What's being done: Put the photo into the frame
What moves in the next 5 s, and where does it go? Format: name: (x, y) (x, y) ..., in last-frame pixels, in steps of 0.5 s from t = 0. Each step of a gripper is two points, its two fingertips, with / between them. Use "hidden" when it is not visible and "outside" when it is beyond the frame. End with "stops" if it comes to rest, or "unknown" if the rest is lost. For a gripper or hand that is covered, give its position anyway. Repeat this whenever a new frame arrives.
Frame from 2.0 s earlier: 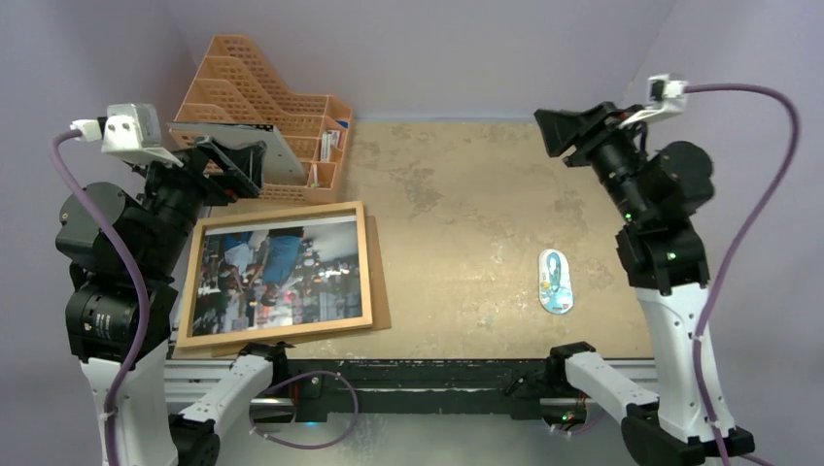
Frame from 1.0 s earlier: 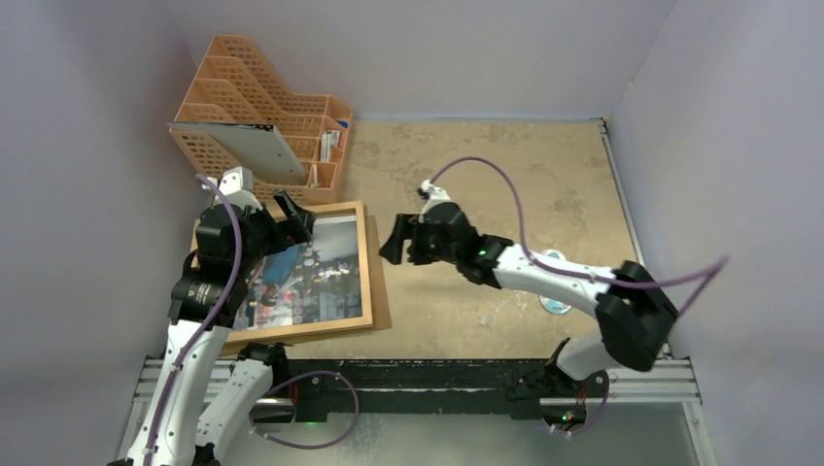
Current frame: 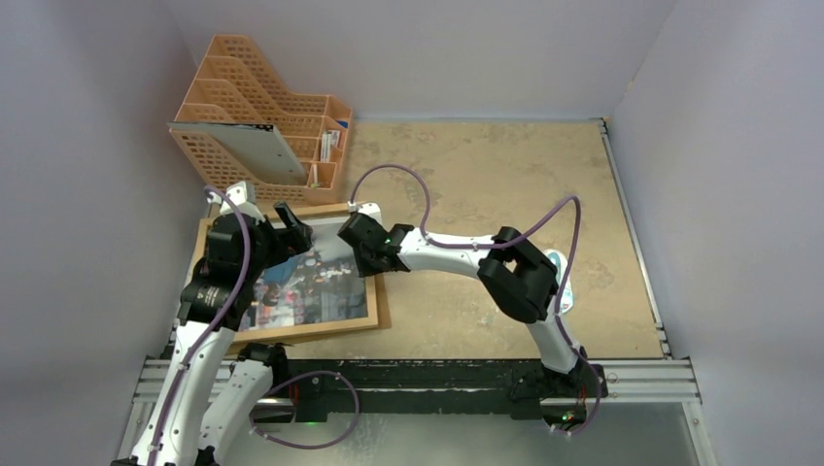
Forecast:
wooden picture frame: (282, 273) (314, 278) (362, 257) (391, 256) (412, 253) (416, 252) (416, 252) (416, 252) (419, 246) (448, 246) (489, 236)
printed photo: (282, 274) (312, 286) (343, 294) (353, 301) stops
clear plastic sheet: (282, 273) (312, 286) (343, 292) (354, 300) stops
brown backing board: (299, 283) (309, 287) (327, 292) stops
robot's left gripper: (273, 242)/(310, 228) (276, 242)/(312, 229) (278, 243)/(314, 229) (279, 244)/(316, 230) (281, 243)/(317, 229) (283, 239)/(318, 225) (259, 242)/(292, 221) (238, 251)/(272, 226) (241, 251)/(275, 226) (257, 244)/(290, 222) (299, 229)/(329, 213)
robot's right gripper: (366, 267)/(375, 265) (392, 262)/(398, 261) (446, 244)/(452, 244) (477, 244)/(483, 244) (496, 244)/(504, 246) (479, 212)/(506, 218) (343, 251)/(367, 248) (320, 274)/(339, 270) (337, 272)/(343, 271) (366, 259)/(372, 259) (408, 239)/(413, 240)

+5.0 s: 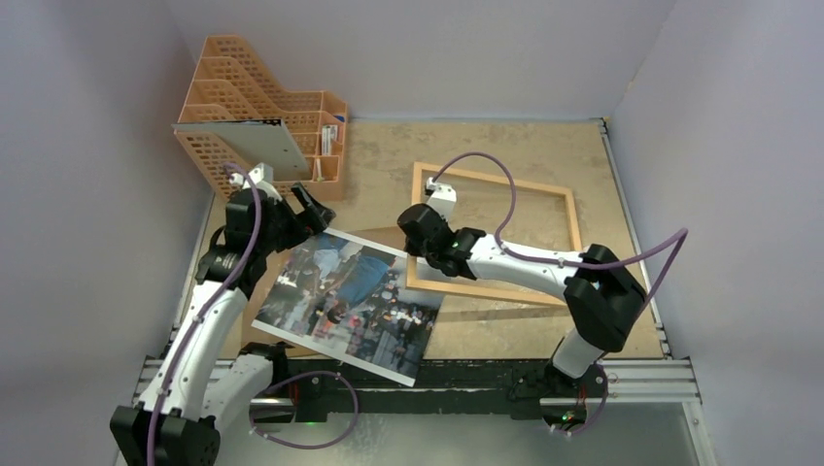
wooden picture frame: (492, 236) (460, 210) (439, 210) (437, 201) (435, 183) (433, 169) (427, 164) (419, 157) (428, 152) (453, 145) (473, 161)
robot's left gripper: (303, 228)/(333, 212) (345, 207)/(367, 193) (366, 207)/(381, 197) (377, 194)/(381, 190) (374, 181)/(380, 181) (373, 167)/(380, 172) (368, 180)/(374, 187) (361, 182)/(369, 191) (362, 189)/(371, 201) (361, 189)/(374, 213) (358, 173)/(376, 194)
robot's right gripper: (409, 237)/(415, 238) (389, 224)/(394, 224) (376, 236)/(381, 235) (375, 234)/(387, 232) (420, 176)/(447, 186) (469, 91)/(485, 123) (451, 96)/(464, 125) (440, 107)/(455, 135) (441, 118)/(446, 128) (462, 118)/(466, 126) (504, 137)/(508, 145)

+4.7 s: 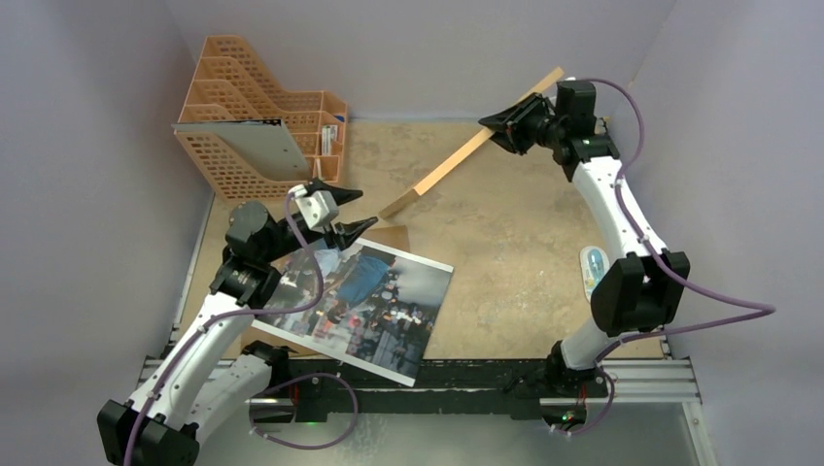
wooden picture frame: (466, 149) (479, 172) (492, 194) (492, 194) (492, 194) (492, 194) (495, 195) stops
robot's left gripper: (363, 192)/(377, 217) (356, 164)/(375, 176) (341, 180)/(362, 179) (335, 191)/(356, 187) (336, 217)/(361, 211) (335, 250)/(358, 243) (336, 252)/(358, 245) (335, 258)/(357, 251) (331, 261)/(352, 253) stops
robot's right gripper: (482, 123)/(486, 131) (524, 163)/(529, 170) (548, 188)/(558, 196) (559, 192)/(571, 201) (459, 178)/(479, 184) (412, 174)/(439, 179) (425, 185)/(446, 187) (436, 207)/(447, 207) (430, 223)/(438, 222) (435, 231)/(442, 228) (416, 214)/(439, 208)

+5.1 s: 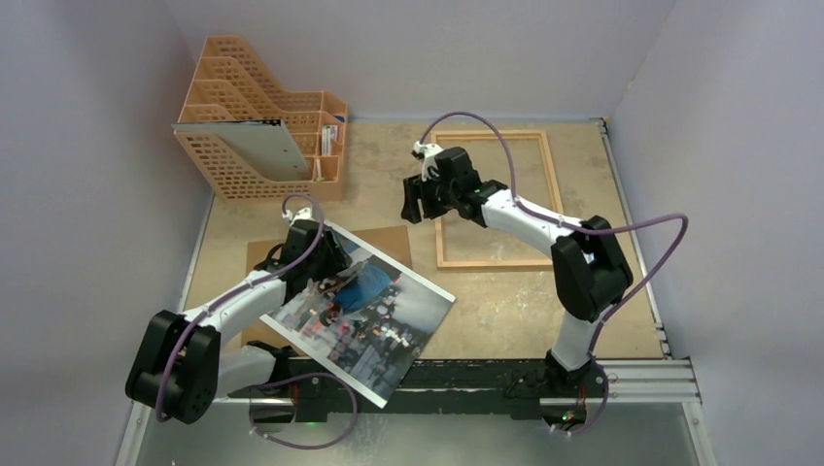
printed photo: (358, 310) (358, 310) (358, 311) (358, 311) (358, 312) (358, 312) (357, 310) (356, 309) (354, 309) (355, 309) (366, 292)
clear plastic sheet: (360, 308) (360, 308) (360, 308) (360, 308) (360, 308) (360, 308) (358, 308) (357, 308) (356, 306) (357, 306) (366, 287)
robot's left gripper: (334, 266)/(350, 259) (336, 273)/(347, 268) (337, 271)/(347, 266) (339, 269)/(349, 264) (339, 269)/(348, 264) (339, 269)/(348, 264) (339, 269)/(347, 264) (338, 270)/(347, 265) (339, 270)/(347, 265) (339, 269)/(347, 265) (324, 279)/(337, 271)
robot's right gripper: (404, 215)/(422, 207) (400, 250)/(416, 239) (399, 263)/(413, 252) (401, 272)/(412, 262) (405, 274)/(410, 268) (406, 271)/(409, 269) (399, 282)/(403, 278) (406, 275)/(412, 271) (410, 266)/(413, 266) (413, 267)/(414, 267) (415, 241)/(415, 241)

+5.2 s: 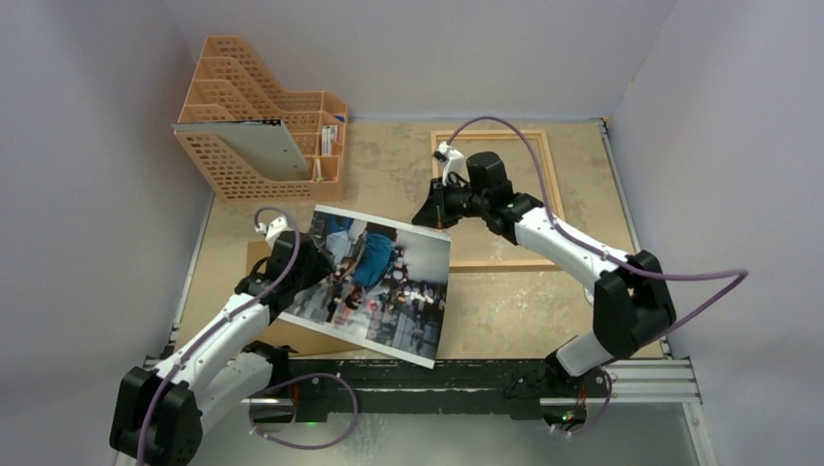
printed photo: (371, 283) (373, 276) (375, 281) (377, 289) (377, 291) (374, 294) (372, 297) (369, 306) (366, 314) stops
clear plastic sheet: (371, 277) (376, 258) (384, 247) (390, 240) (393, 236) (396, 240) (395, 245) (397, 249) (401, 233) (413, 163) (418, 90)
robot's left gripper: (313, 271)/(331, 261) (299, 254)/(324, 238) (315, 203)/(341, 194) (366, 143)/(390, 157) (404, 139)/(411, 174) (416, 152)/(419, 187) (419, 175)/(419, 192) (424, 193)/(424, 202) (425, 196)/(424, 199) (410, 130)/(412, 133) (373, 85)/(376, 86)
robot's right gripper: (413, 221)/(413, 221) (416, 188)/(416, 188) (422, 166)/(422, 166) (435, 150)/(435, 150) (433, 153)/(433, 153) (440, 165)/(440, 165) (436, 179)/(436, 179) (437, 185)/(437, 185) (438, 181)/(438, 181) (459, 130)/(493, 121) (496, 113)/(533, 118)

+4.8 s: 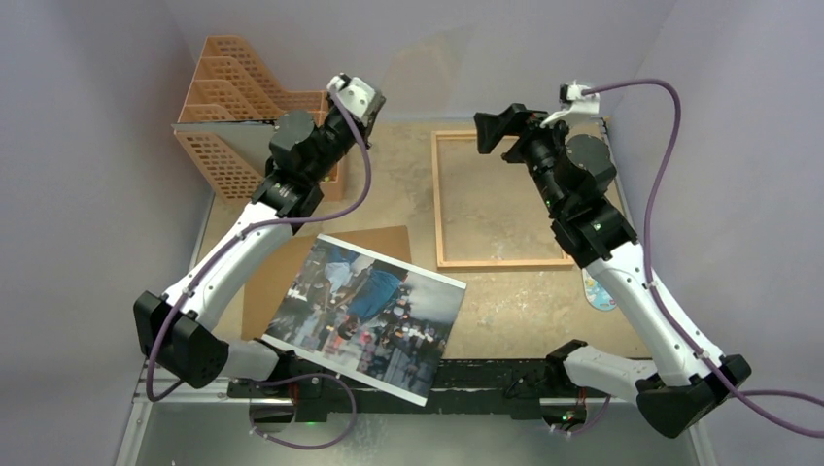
clear plastic sheet: (417, 88) (421, 94) (424, 101) (427, 106) (426, 99) (439, 117) (462, 149) (480, 174) (489, 181) (489, 186) (488, 189)
robot's left gripper: (382, 95)/(384, 97) (366, 66)/(369, 68) (358, 64)/(360, 67) (351, 53)/(353, 56) (361, 52)/(364, 54) (342, 72)/(378, 95) (298, 121)/(346, 125) (352, 149)/(389, 154) (410, 188)/(434, 187) (430, 207)/(440, 206) (428, 202)/(430, 201)
robot's right gripper: (481, 112)/(521, 115) (493, 105)/(522, 106) (491, 112)/(512, 98) (496, 138)/(504, 119) (503, 139)/(503, 139) (498, 133)/(498, 133) (489, 151)/(489, 151) (505, 132)/(505, 132) (518, 120)/(518, 120) (522, 122)/(522, 122) (511, 126)/(511, 126)

